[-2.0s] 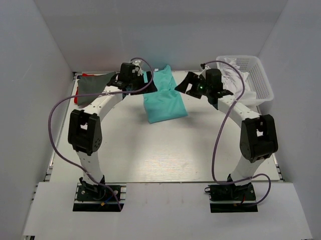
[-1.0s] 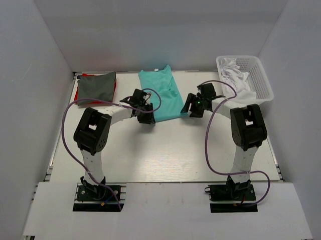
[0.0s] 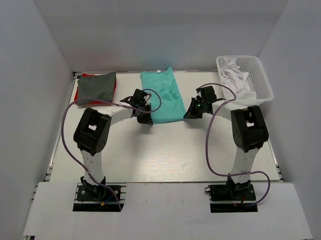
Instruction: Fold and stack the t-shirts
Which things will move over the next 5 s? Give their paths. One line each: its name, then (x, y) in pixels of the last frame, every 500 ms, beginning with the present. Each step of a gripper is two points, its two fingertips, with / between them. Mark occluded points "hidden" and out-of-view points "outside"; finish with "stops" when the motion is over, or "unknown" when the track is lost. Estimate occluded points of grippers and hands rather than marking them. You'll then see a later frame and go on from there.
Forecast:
teal t-shirt: (162, 97) (168, 122) (171, 134) (172, 133) (172, 131) (169, 129) (167, 129) (167, 128) (167, 130) (161, 129) (155, 127)
robot's left gripper: (152, 124)/(152, 124) (156, 134)/(156, 134) (156, 136)/(156, 136) (156, 137)/(156, 137) (154, 132)/(154, 132) (148, 126)/(148, 126) (135, 126)/(148, 118) (141, 121)/(155, 116) (147, 124)/(159, 119) (144, 122)/(156, 117) (138, 104)/(152, 101)
robot's right gripper: (185, 117)/(185, 117) (194, 131)/(194, 131) (197, 127)/(197, 127) (193, 119)/(193, 119) (187, 111)/(187, 111) (182, 109)/(182, 109) (168, 102)/(178, 104) (172, 100)/(182, 102) (163, 106)/(171, 109) (163, 109)/(170, 114) (165, 107)/(173, 110)

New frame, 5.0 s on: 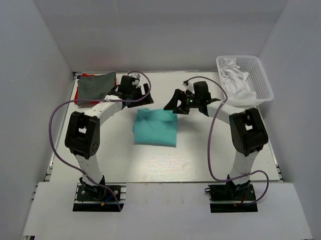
teal t-shirt: (155, 127) (156, 127) (156, 127) (159, 127) (144, 105) (112, 78) (104, 80) (99, 83) (98, 86) stops
robot's left gripper: (139, 105)/(153, 102) (132, 122)/(145, 120) (136, 126)/(145, 125) (145, 125)/(145, 125) (134, 96)/(134, 96) (109, 68)/(109, 68) (98, 69)/(98, 69) (84, 76)/(84, 76) (83, 86)/(83, 86) (68, 88)/(82, 82) (74, 84)/(87, 79)
robot's right gripper: (164, 108)/(173, 111) (171, 105)/(181, 107) (174, 110)/(185, 112) (180, 111)/(191, 113) (188, 109)/(201, 111) (190, 112)/(204, 114) (190, 111)/(204, 113) (188, 110)/(201, 112) (187, 110)/(200, 112) stops

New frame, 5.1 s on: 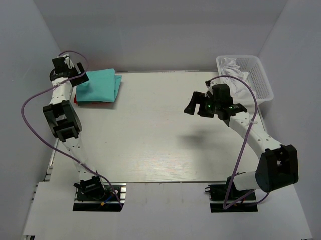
robot's left gripper: (74, 85)/(87, 79) (75, 87)/(88, 82) (78, 90)/(89, 86) (84, 87)/(84, 87) (79, 80)/(79, 80) (74, 86)/(87, 83) (72, 84)/(86, 80) (90, 68)/(105, 66) (99, 73)/(111, 73) (107, 73)/(107, 73) (110, 68)/(110, 68)

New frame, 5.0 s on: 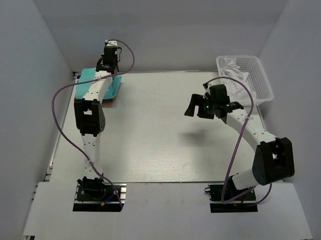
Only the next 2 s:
robot's left gripper: (109, 68)/(109, 68) (113, 77)/(115, 77) (109, 77)/(123, 78) (87, 94)/(105, 86) (89, 111)/(106, 103)
robot's right gripper: (185, 114)/(199, 115) (185, 114)/(199, 116) (185, 114)/(198, 116) (186, 114)/(199, 115) (190, 120)/(202, 122)

